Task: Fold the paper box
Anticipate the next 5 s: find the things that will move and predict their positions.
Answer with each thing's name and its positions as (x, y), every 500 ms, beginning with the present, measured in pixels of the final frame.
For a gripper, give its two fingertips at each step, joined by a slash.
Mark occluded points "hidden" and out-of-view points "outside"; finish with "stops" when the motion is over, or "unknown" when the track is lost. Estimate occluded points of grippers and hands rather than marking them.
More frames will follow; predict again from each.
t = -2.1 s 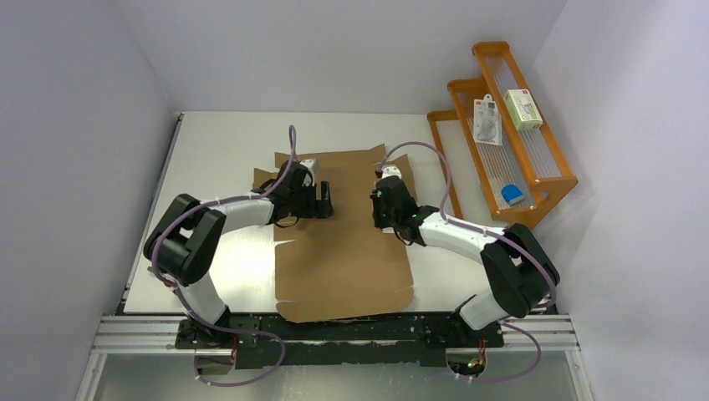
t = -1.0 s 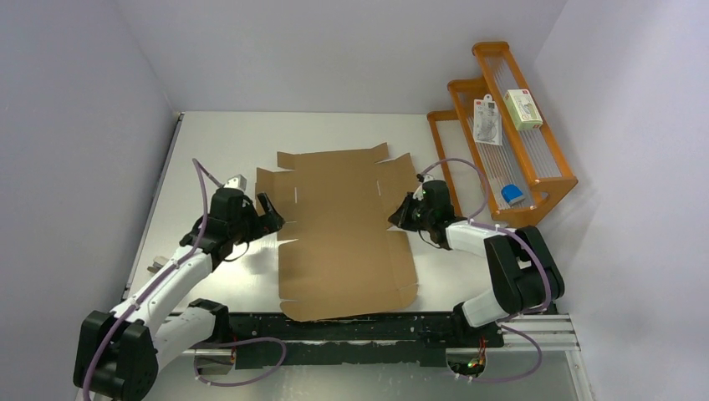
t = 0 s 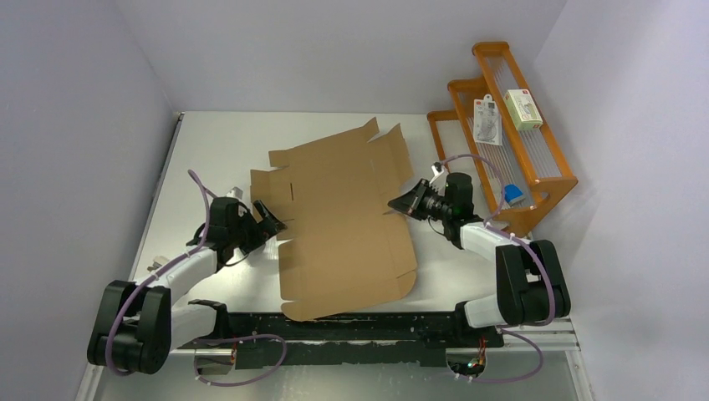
robot's left gripper: (264, 241)/(285, 226) (265, 234)/(284, 221) (268, 219)/(281, 211) (275, 212)/(278, 210) (275, 209)/(280, 207) (271, 221)/(284, 214) (277, 225)/(292, 217) (280, 229)/(295, 220) (281, 228)/(295, 219) (292, 223)/(307, 214) (295, 220)/(313, 212)
robot's right gripper: (390, 203)/(390, 203) (394, 208)/(400, 211) (387, 206)/(402, 208) (360, 216)/(377, 212) (353, 220)/(371, 215) (352, 213)/(372, 208) (352, 221)/(370, 218) (347, 221)/(365, 219) stops

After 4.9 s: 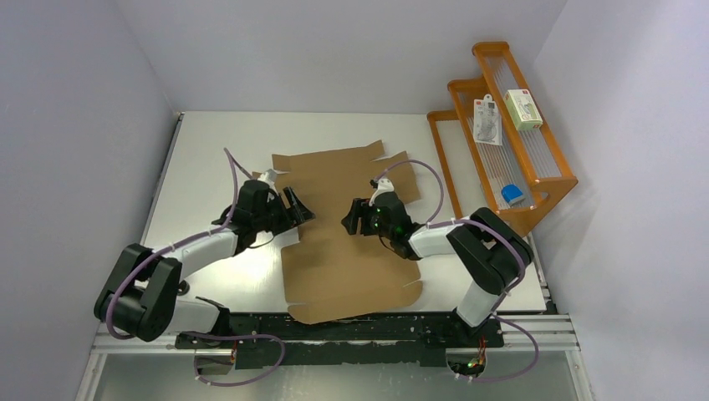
brown cardboard box blank: (345, 230) (343, 230) (343, 230) (343, 231) (341, 233) (335, 242) (335, 244) (330, 241) (327, 249) (324, 242) (323, 237)
robot's left gripper: (297, 224)/(314, 215) (270, 168)/(293, 160) (274, 153)/(295, 147) (283, 160)/(293, 157) (298, 153)/(298, 153) (310, 149)/(311, 149) (315, 151)/(316, 151) (307, 146)/(314, 149) (273, 164)/(292, 163) (265, 187)/(284, 183) (297, 215)/(306, 214)
robot's right gripper: (343, 221)/(361, 219) (339, 199)/(360, 195) (351, 183)/(371, 178) (349, 170)/(369, 165) (356, 149)/(374, 139) (356, 156)/(369, 143) (357, 168)/(362, 163) (362, 168)/(362, 168) (359, 173)/(359, 173) (353, 170)/(353, 169) (351, 161)/(351, 160)

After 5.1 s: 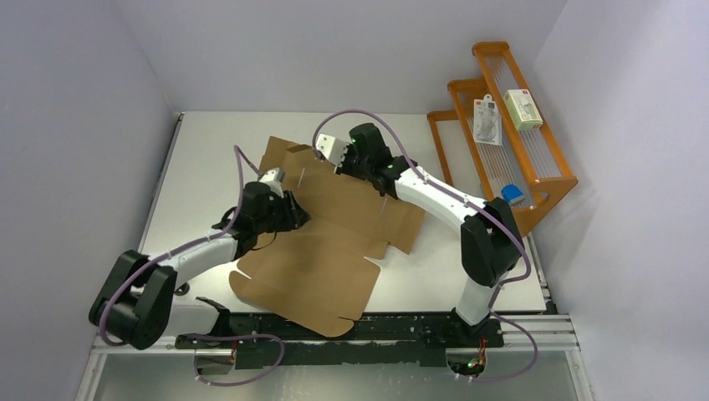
brown cardboard box blank: (322, 236) (320, 244) (322, 243) (324, 240) (328, 237) (329, 237) (331, 235) (340, 228) (351, 224) (354, 231) (351, 233)
robot's left gripper: (302, 217)/(310, 216) (313, 229)/(319, 228) (318, 227)/(324, 226) (278, 193)/(293, 189) (257, 184)/(278, 181) (251, 176)/(273, 175) (268, 170)/(272, 171) (273, 175)/(273, 175) (279, 184)/(279, 184) (273, 193)/(280, 193) (257, 171)/(274, 170)
robot's right gripper: (350, 161)/(350, 160) (342, 171)/(342, 171) (341, 175)/(341, 175) (349, 166)/(349, 165) (347, 166)/(348, 165) (348, 169)/(348, 168) (348, 167)/(348, 167) (349, 159)/(349, 158) (355, 158)/(355, 157) (354, 166)/(354, 165) (353, 167)/(354, 166)

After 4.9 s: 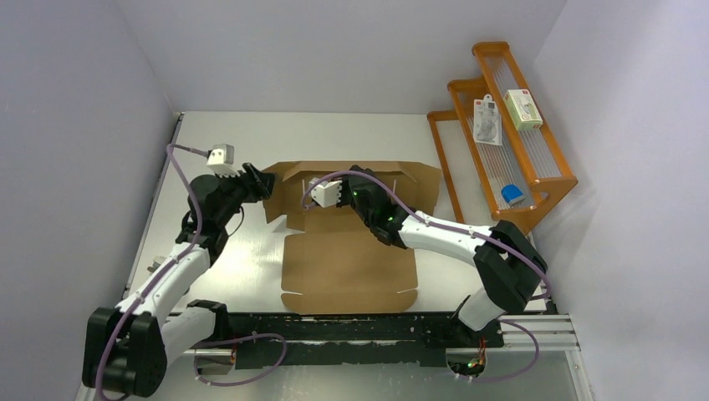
robot's left gripper: (258, 175)/(276, 174) (281, 166)/(285, 166) (302, 176)/(306, 176) (293, 181)/(302, 180) (274, 204)/(287, 201) (283, 222)/(296, 219) (307, 223)/(315, 223) (287, 202)/(302, 203) (243, 184)/(264, 180) (235, 182)/(252, 177) (267, 185)/(277, 184)

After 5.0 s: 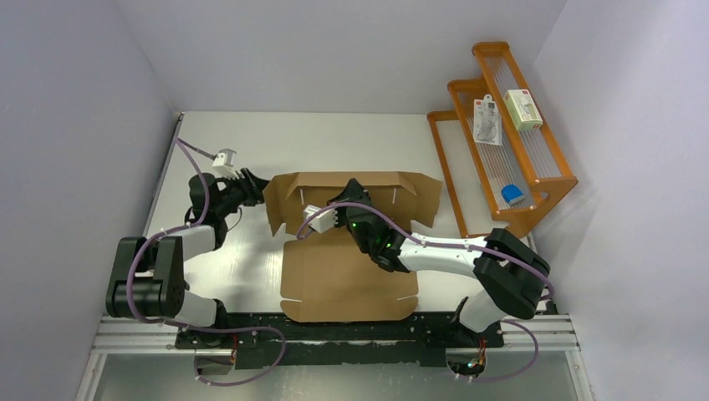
brown cardboard box blank: (352, 241) (355, 243) (358, 246) (361, 251) (362, 255) (364, 255) (368, 252) (369, 244) (362, 221) stops
robot's left gripper: (269, 184)/(278, 184) (286, 188)/(292, 189) (291, 190)/(298, 191) (288, 206)/(298, 208) (282, 211)/(295, 215) (281, 216)/(295, 222) (290, 229)/(305, 238) (287, 226)/(305, 232) (272, 188)/(293, 191) (269, 189)/(291, 194) (271, 205)/(292, 211)
robot's right gripper: (350, 180)/(350, 179) (351, 180)/(351, 179) (350, 183)/(350, 182) (350, 191)/(350, 190) (350, 197)/(350, 196) (349, 197)/(349, 196) (347, 197)/(347, 196) (347, 186)/(347, 185) (349, 162)/(349, 161) (352, 168)/(352, 168) (352, 170)/(352, 169)

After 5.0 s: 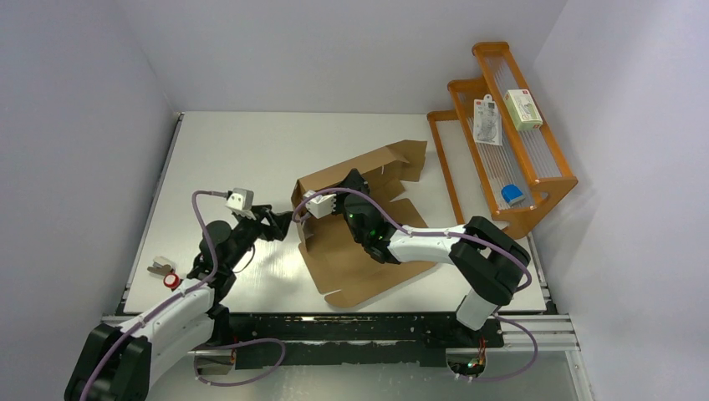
brown cardboard box blank: (363, 224) (363, 224) (362, 226) (356, 230) (346, 234) (346, 234) (342, 234) (339, 233) (334, 232) (330, 231) (327, 229)
robot's left gripper: (271, 206)/(292, 212) (287, 214)/(306, 222) (294, 210)/(314, 218) (290, 203)/(312, 208) (287, 197)/(308, 201) (286, 199)/(307, 203) (293, 198)/(306, 200) (292, 188)/(300, 187) (289, 183)/(296, 182) (284, 182)/(290, 181) (276, 180)/(282, 178)
robot's right gripper: (352, 170)/(352, 169) (350, 171)/(350, 170) (348, 172)/(348, 172) (346, 177)/(346, 176) (343, 185)/(343, 184) (343, 187)/(343, 186) (340, 186)/(340, 185) (336, 187)/(336, 185) (332, 187)/(332, 186) (329, 188)/(329, 186) (325, 185)/(325, 184)

